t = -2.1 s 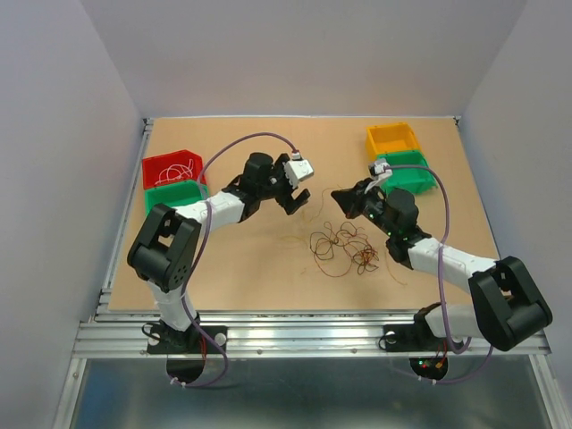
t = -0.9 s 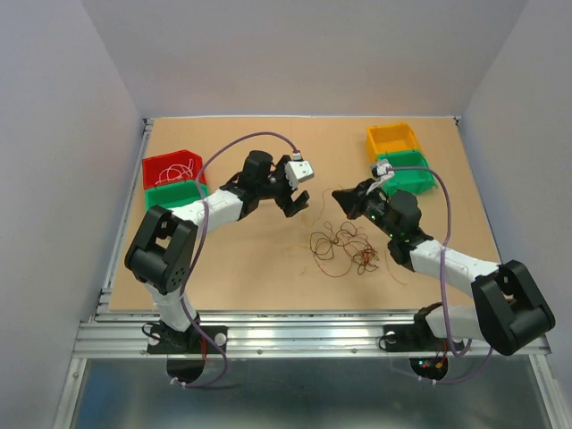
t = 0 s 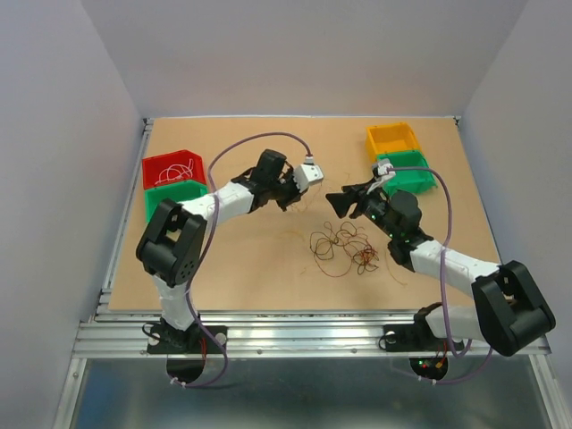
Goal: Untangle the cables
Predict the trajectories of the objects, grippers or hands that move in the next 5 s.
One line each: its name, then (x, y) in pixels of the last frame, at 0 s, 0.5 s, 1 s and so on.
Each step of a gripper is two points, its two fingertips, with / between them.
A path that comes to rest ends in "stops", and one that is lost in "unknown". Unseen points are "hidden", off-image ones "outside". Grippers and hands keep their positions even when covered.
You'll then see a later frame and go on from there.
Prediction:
yellow cable: (304, 207) (223, 170) (187, 199) (178, 207) (180, 205) (187, 200) (180, 209) (177, 203) hidden (173, 202) (173, 201)
robot's left gripper: (300, 198)/(300, 198) (214, 140)/(214, 140) (161, 167)/(161, 167) (150, 182)/(150, 182) (159, 178)/(159, 178) (159, 170)/(159, 170) (133, 182)/(133, 182) (156, 184)/(156, 184) (173, 193)/(173, 193) (161, 179)/(175, 187) (200, 190)/(213, 203)
robot's right gripper: (326, 194)/(340, 188) (323, 208)/(341, 200) (322, 214)/(339, 205) stops

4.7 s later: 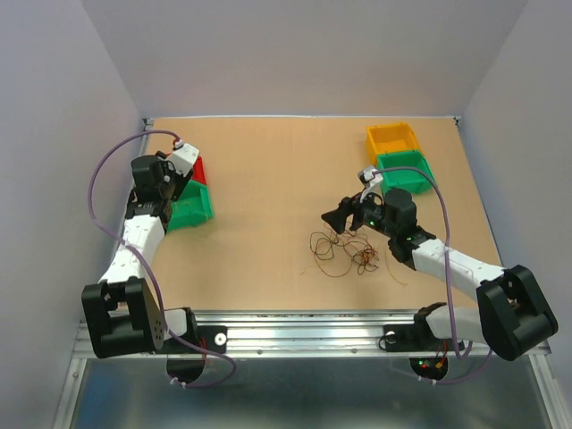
robot's left gripper: (160, 172)/(176, 181) (209, 205)/(221, 217) (206, 217)/(218, 226) (210, 219)/(216, 223) (213, 222)/(213, 222) (206, 211)/(221, 221) (206, 216)/(217, 223) (207, 213)/(217, 225) (207, 209)/(214, 222) (210, 207)/(217, 218) (208, 207)/(213, 213)

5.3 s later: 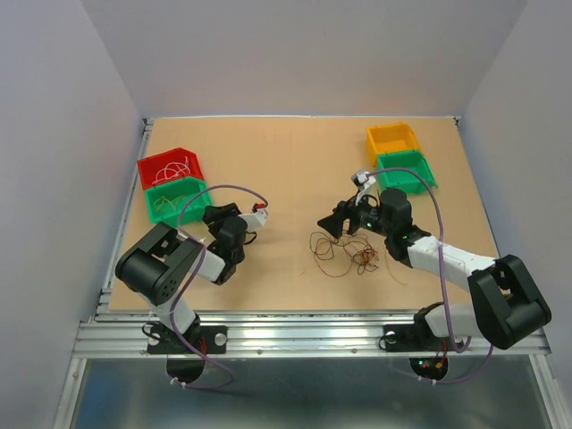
robot's left gripper: (209, 206)/(217, 215) (212, 208)/(219, 218) (209, 213)/(212, 218) (209, 214)/(209, 214) (213, 206)/(213, 206) (214, 207)/(214, 207) (200, 201)/(200, 201) (197, 192)/(197, 192) (178, 196)/(178, 196) (169, 192)/(180, 199) (154, 155)/(184, 169)
robot's right gripper: (317, 222)/(330, 211) (316, 222)/(329, 211) (316, 222)/(329, 211) (315, 223)/(328, 212) (315, 222)/(328, 211) (315, 221)/(328, 210) (315, 222)/(327, 210) (315, 222)/(327, 210) (315, 222)/(327, 211) (314, 223)/(327, 213) (325, 219)/(342, 213)

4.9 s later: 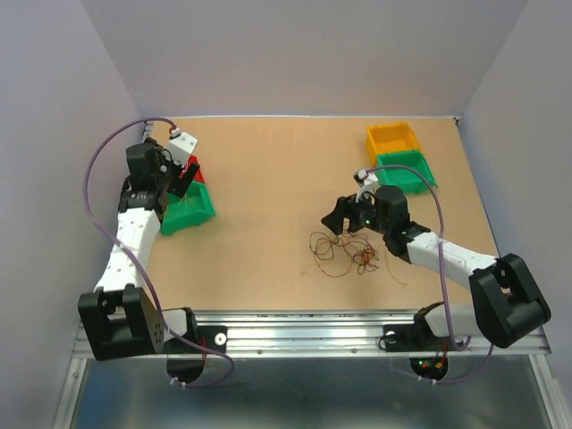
yellow cable: (388, 263) (388, 263) (388, 263) (364, 252) (319, 220) (310, 225) (306, 240) (293, 244) (288, 265) stops
red cable: (347, 255) (347, 255) (345, 253) (319, 226) (314, 186) (309, 200) (309, 213) (291, 195) (347, 72) (302, 130) (346, 123)
dark brown cable: (340, 246) (340, 246) (337, 248) (307, 232) (300, 214) (304, 229) (307, 234) (298, 235) (296, 232) stops
dark brown cable: (357, 250) (357, 250) (355, 251) (321, 231) (319, 205) (311, 221) (314, 228) (301, 230) stops
robot's left gripper: (154, 162)/(182, 177) (187, 138)/(218, 154) (257, 145)/(284, 160) (259, 164)/(284, 181) (254, 163)/(280, 182) (259, 169)/(282, 192) (287, 187)/(300, 218) (314, 205)/(317, 212) (312, 207)/(317, 216) (290, 180)/(303, 196) (263, 169)/(280, 180)
robot's right gripper: (321, 220)/(337, 213) (325, 222)/(339, 217) (319, 222)/(319, 222) (316, 192)/(316, 192) (318, 137)/(318, 137) (313, 155)/(313, 155) (303, 172)/(303, 172) (274, 141)/(274, 141) outside (342, 50)/(342, 50) (370, 47)/(370, 47)

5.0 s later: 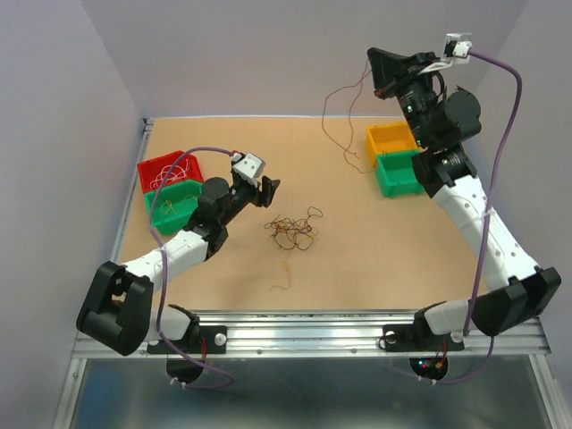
red cable: (346, 123) (370, 119) (394, 114) (397, 107) (408, 73) (394, 112) (392, 130) (391, 140) (391, 144) stops
robot's right gripper: (370, 47)/(370, 47) (399, 52)/(399, 52) (423, 66)/(423, 66) (430, 53)/(430, 53) (447, 12)/(447, 12) (424, 58)/(424, 58) (413, 100)/(413, 100) (417, 106)/(417, 106) (408, 130)/(408, 130) (390, 128)/(390, 128) (389, 142)/(389, 142)

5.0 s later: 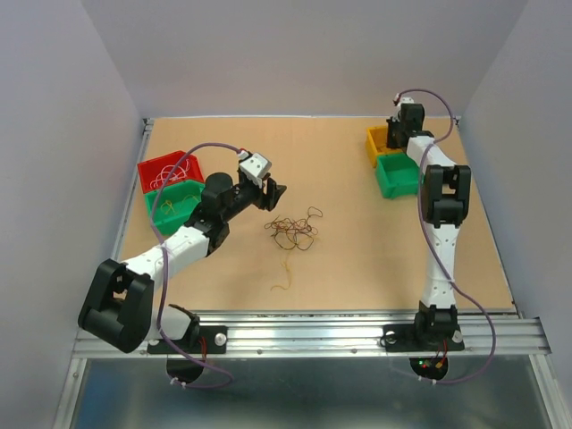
yellow cable: (288, 265) (288, 265) (288, 265) (288, 265) (288, 265) (288, 265) (288, 265) (297, 244) (299, 239) (337, 225) (384, 207)
dark brown cable: (292, 231) (292, 231) (292, 231) (292, 231) (292, 231) (292, 231) (292, 231) (293, 234) (293, 237) (278, 216) (260, 189)
dark brown cable: (298, 228) (298, 228) (298, 228) (298, 228) (298, 228) (298, 228) (298, 228) (301, 231) (301, 234) (341, 235) (391, 235)
robot's left gripper: (270, 174)/(286, 186) (270, 175)/(286, 187) (270, 175)/(286, 187) (271, 174)/(288, 188) (275, 179)/(291, 194) (288, 194)/(300, 210) (293, 207)/(303, 222) (293, 211)/(302, 224) (297, 217)/(301, 223) (271, 186)/(271, 186) (228, 151)/(228, 151)
robot's right gripper: (389, 142)/(389, 142) (380, 144)/(386, 144) (387, 118)/(401, 120) (373, 145)/(392, 150) (333, 210)/(348, 205) (309, 232)/(323, 217) (301, 256)/(311, 239) (306, 243)/(306, 243) (304, 238)/(304, 238) (320, 237)/(320, 237) (397, 210)/(397, 210)

